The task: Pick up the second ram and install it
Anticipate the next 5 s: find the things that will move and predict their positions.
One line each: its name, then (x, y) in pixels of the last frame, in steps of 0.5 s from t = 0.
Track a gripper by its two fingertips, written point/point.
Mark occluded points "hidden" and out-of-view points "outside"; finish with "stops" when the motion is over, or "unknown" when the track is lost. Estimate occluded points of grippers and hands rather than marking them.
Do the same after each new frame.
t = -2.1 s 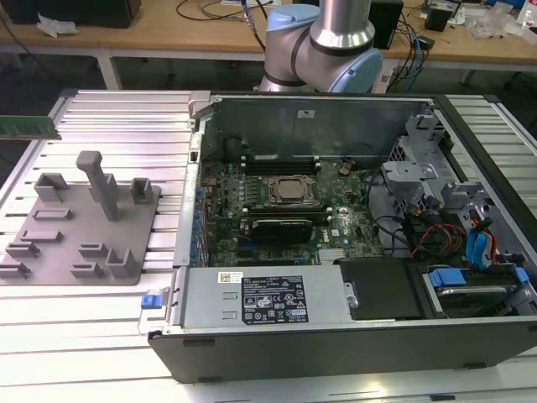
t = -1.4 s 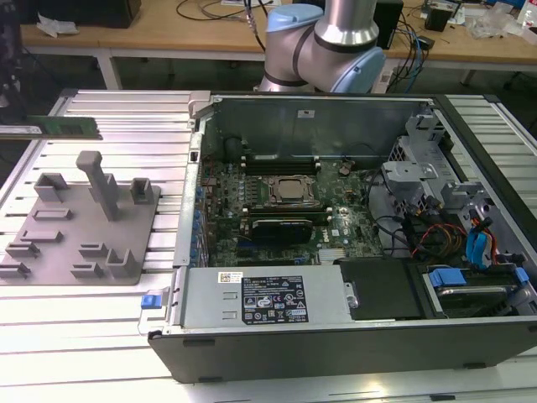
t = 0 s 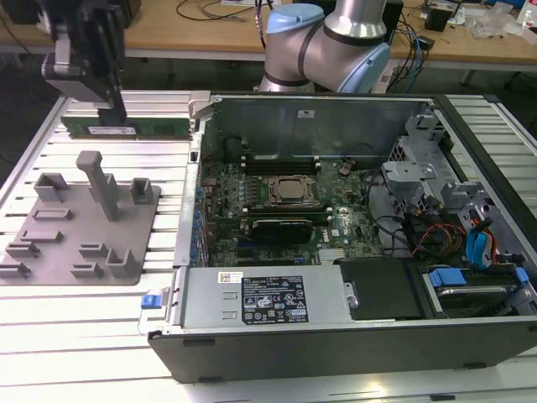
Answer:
green RAM stick: (127, 128) (169, 129) (208, 130) (245, 130) (261, 132) (278, 133) (291, 135) (289, 139) (288, 144) (286, 150) (284, 156)
gripper: (107, 143)/(107, 143) (144, 144)/(144, 144) (183, 145)/(183, 145) (225, 146)/(225, 146) (263, 148)/(263, 148) (276, 147)/(276, 147) (277, 149)/(277, 149) (276, 152)/(276, 152) (274, 156)/(274, 156) (272, 164)/(272, 164) (271, 168)/(271, 168)

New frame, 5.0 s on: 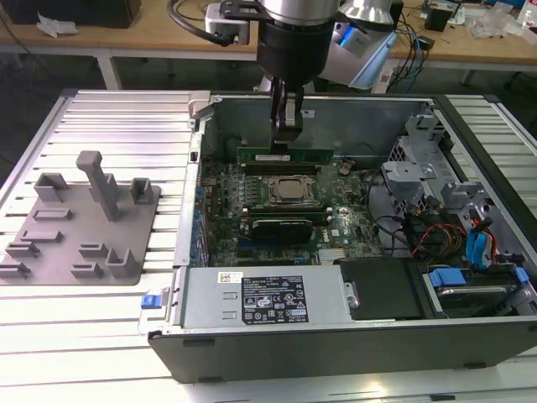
green RAM stick: (284, 156) (284, 161) (283, 171) (283, 178) (284, 181) (285, 183) (286, 183) (286, 183) (287, 187) (287, 191) (288, 195)
gripper: (271, 168)/(271, 168) (270, 174)/(270, 174) (269, 183)/(269, 183) (269, 189)/(269, 189) (269, 194)/(269, 194) (271, 196)/(271, 196) (272, 196)/(272, 196) (272, 196)/(272, 196) (272, 197)/(272, 197) (271, 204)/(271, 204) (275, 208)/(275, 208)

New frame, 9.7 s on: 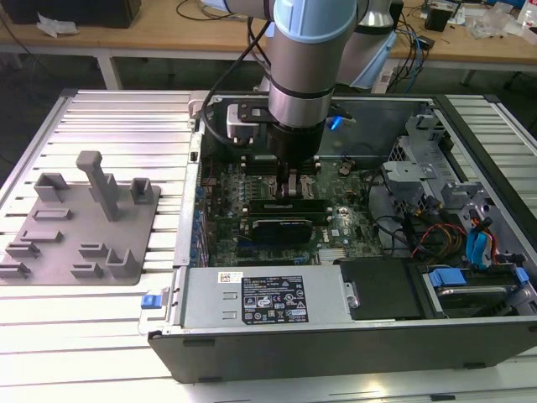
gripper: (275, 217)/(275, 217) (275, 217)/(275, 217) (275, 217)/(275, 217) (275, 217)/(275, 217) (275, 217)/(275, 217) (275, 218)/(275, 218) (274, 220)/(274, 220) (274, 221)/(274, 221) (275, 215)/(275, 218) (278, 208)/(278, 212) (283, 208)/(283, 212)

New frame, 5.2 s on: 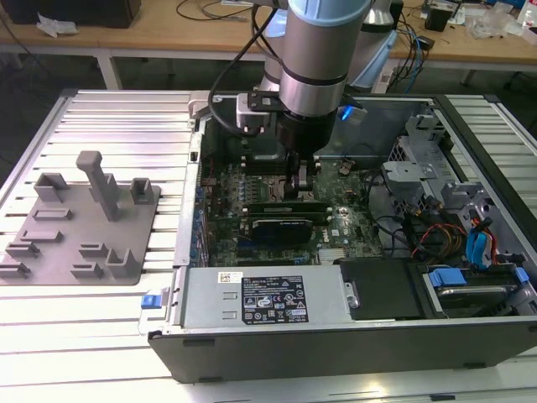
gripper: (283, 209)/(283, 211) (284, 210)/(284, 210) (284, 208)/(284, 208) (284, 209)/(284, 209) (284, 209)/(284, 209) (284, 209)/(284, 209) (283, 209)/(283, 209) (289, 209)/(289, 209) (302, 209)/(302, 209) (315, 209)/(315, 209) (316, 211)/(316, 211)

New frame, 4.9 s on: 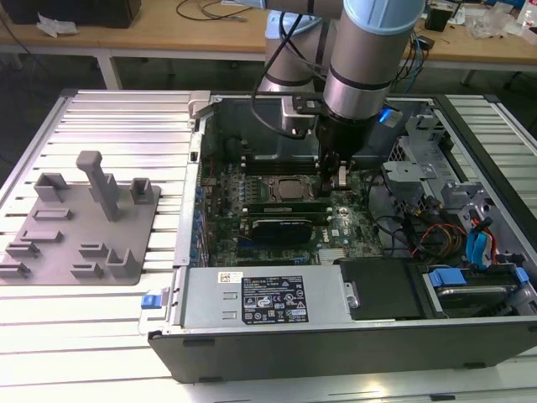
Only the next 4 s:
gripper: (316, 209)/(316, 209) (316, 213)/(316, 213) (315, 215)/(315, 215) (315, 215)/(315, 215) (315, 216)/(315, 216) (315, 215)/(315, 215) (316, 212)/(316, 212) (307, 212)/(307, 212) (290, 212)/(290, 212)

